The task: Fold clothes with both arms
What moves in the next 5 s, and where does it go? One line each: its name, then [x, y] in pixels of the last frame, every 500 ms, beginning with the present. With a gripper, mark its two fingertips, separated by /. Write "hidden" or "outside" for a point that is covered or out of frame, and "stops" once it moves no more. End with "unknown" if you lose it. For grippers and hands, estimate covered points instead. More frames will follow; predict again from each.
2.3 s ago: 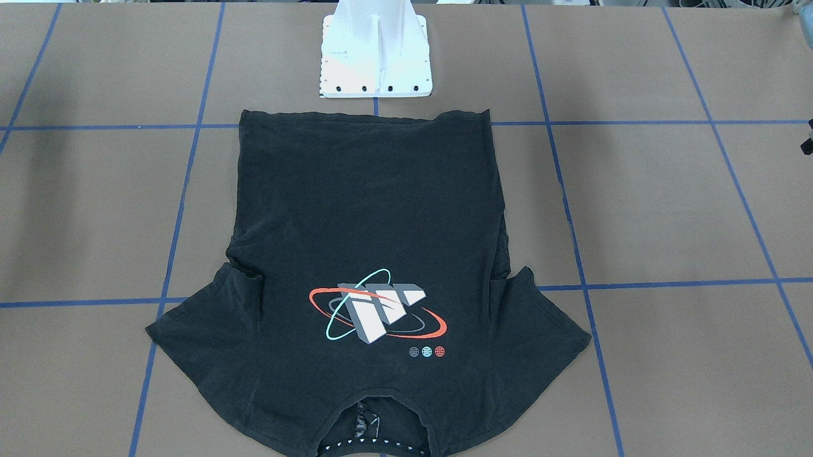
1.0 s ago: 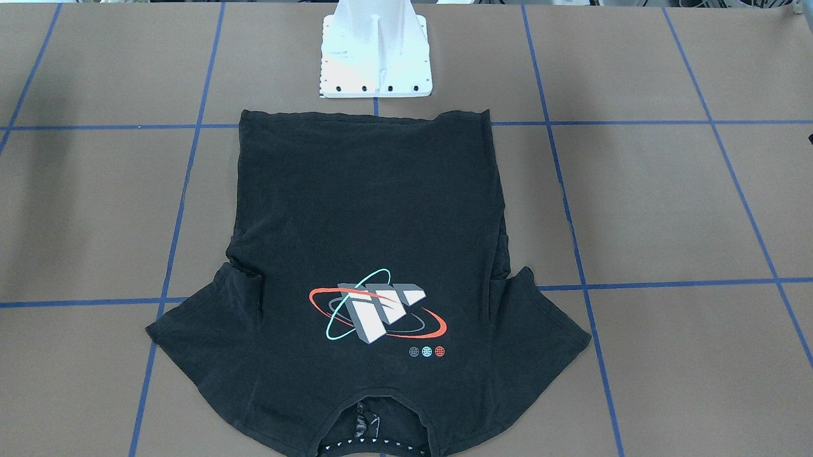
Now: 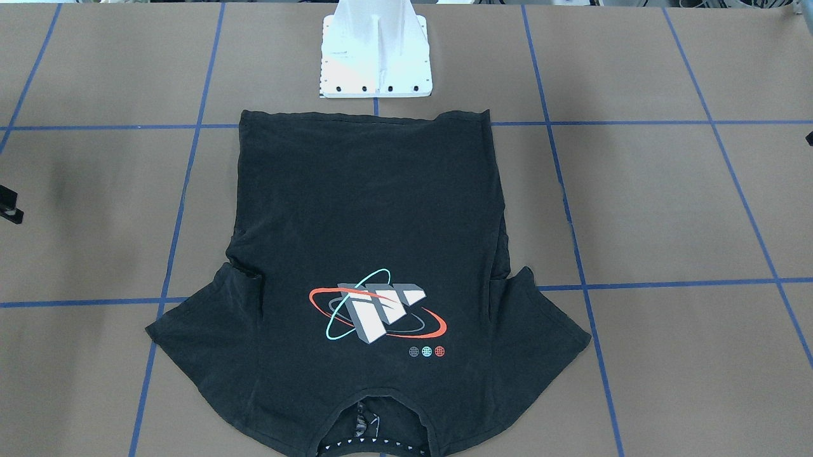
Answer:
robot's right gripper: [18, 217]/outside [96, 291]/[44, 298] [145, 312]/[96, 322] [168, 318]/[122, 328] [168, 320]/[131, 327] [161, 325]/[148, 328] [155, 327]/[155, 328] [179, 330]/[178, 330] [257, 320]/[256, 320] [296, 326]/[296, 326] [312, 324]/[311, 324]

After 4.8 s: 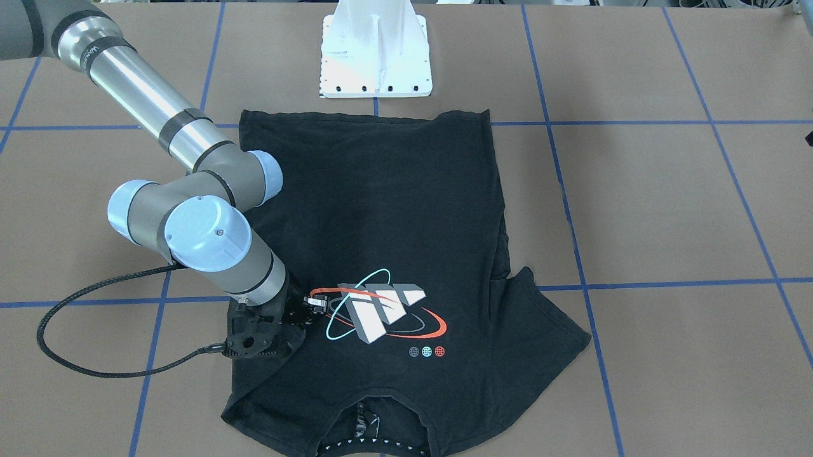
robot's left gripper: outside/[809, 144] outside/[809, 144] outside/[805, 161] [781, 222]/[729, 206] [692, 310]/[640, 291] [627, 343]/[587, 327] [604, 340]/[574, 329] [597, 344]/[570, 335] [596, 344]/[572, 337] stops
robot's right gripper: [308, 325]/[308, 325] [315, 322]/[313, 322] [339, 318]/[300, 320] [324, 306]/[277, 308] [291, 280]/[246, 282] [243, 253]/[199, 255] [231, 248]/[188, 249] stops

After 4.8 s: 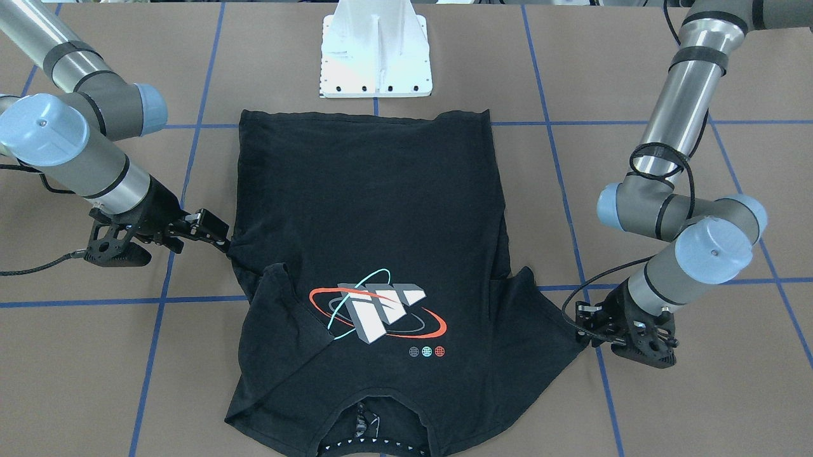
robot's left gripper: [594, 343]/[575, 337] [584, 341]/[584, 341] [546, 323]/[546, 323] [479, 323]/[479, 323] [473, 336]/[473, 336] [469, 342]/[462, 343] [494, 292]/[449, 289] [517, 220]/[475, 211] [522, 201]/[482, 191] stops
robot's right gripper: [227, 249]/[184, 250] [227, 248]/[184, 249] [226, 247]/[183, 248] [222, 247]/[180, 248] [222, 247]/[179, 248] [222, 247]/[179, 248] [210, 238]/[171, 232] [215, 191]/[186, 175] [221, 150]/[201, 130] [244, 125]/[225, 106] [255, 116]/[235, 101]

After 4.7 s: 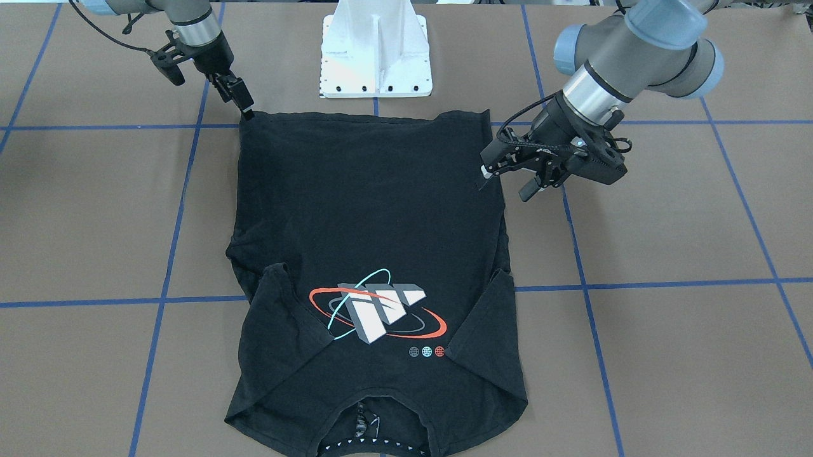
black printed t-shirt: [373, 282] [373, 282] [373, 282] [373, 282] [373, 282] [373, 281] [373, 281] [373, 281] [373, 281] [373, 281] [374, 265]
robot's left gripper: [520, 198]/[480, 187] [523, 198]/[483, 187] [525, 199]/[485, 189] [532, 202]/[493, 194] [532, 202]/[493, 194] [536, 178]/[501, 177] [512, 132]/[483, 136] [499, 118]/[474, 123] [495, 114]/[472, 119] [489, 117]/[476, 119] [482, 115]/[481, 116]
robot's right gripper: [250, 120]/[230, 103] [257, 117]/[237, 101] [259, 120]/[240, 105] [255, 122]/[244, 113] [249, 119]/[248, 119] [248, 115]/[247, 115] stops

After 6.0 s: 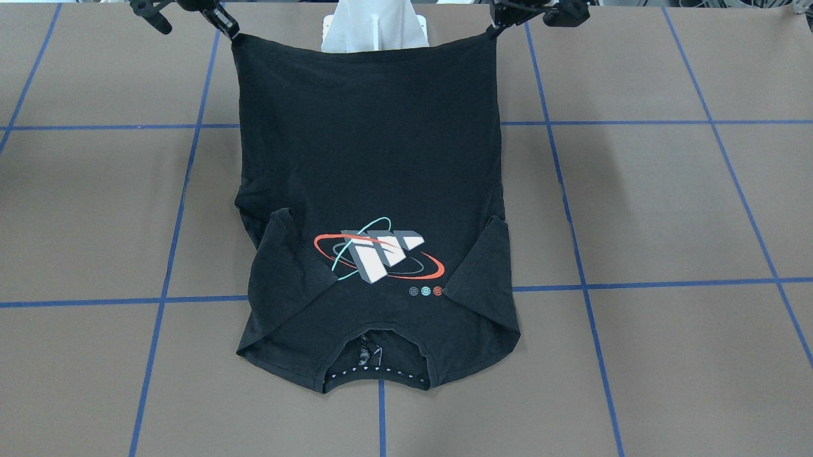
black printed t-shirt: [376, 216] [375, 215] [375, 247] [376, 264] [377, 278] [381, 281] [383, 283] stops
robot's left gripper: [490, 38]/[489, 38] [486, 45]/[486, 45] [489, 114]/[488, 114] [517, 196]/[516, 197] [538, 244]/[537, 244] [544, 283]/[543, 283] [568, 297]/[552, 306] [574, 288]/[546, 303] stops
robot's right gripper: [240, 44]/[239, 43] [225, 55]/[225, 54] [236, 116]/[235, 115] [227, 190]/[226, 189] [205, 250]/[204, 248] [222, 296]/[220, 293] [248, 330]/[231, 303] [242, 279]/[219, 242] [257, 215]/[235, 187] [264, 204]/[242, 179] [267, 202]/[248, 181]

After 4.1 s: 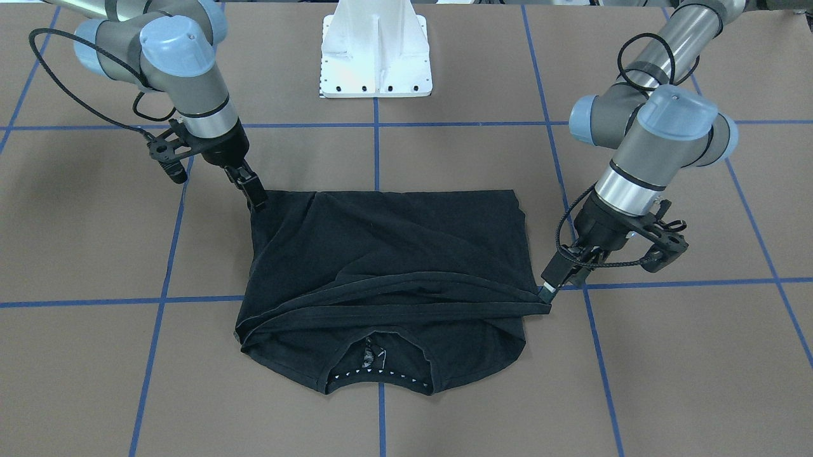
black printed t-shirt: [386, 286] [386, 286] [386, 286] [386, 286] [382, 282] [359, 256] [345, 224] [331, 193] stops
robot's left gripper: [573, 285]/[545, 299] [574, 285]/[546, 299] [576, 285]/[547, 299] [578, 285]/[550, 299] [579, 285]/[551, 299] [577, 281]/[549, 294] [556, 247]/[525, 254] [508, 195]/[476, 198] [498, 167]/[469, 173] [493, 172]/[466, 180] [483, 174]/[459, 181]
robot's right gripper: [260, 210]/[237, 183] [265, 203]/[243, 179] [266, 201]/[249, 184] [260, 193]/[260, 193] [254, 188]/[254, 188] [238, 129]/[238, 129] [267, 51]/[267, 51] [273, 45]/[267, 38] [265, 83]/[244, 53] [265, 134]/[246, 102] [257, 151]/[237, 119]

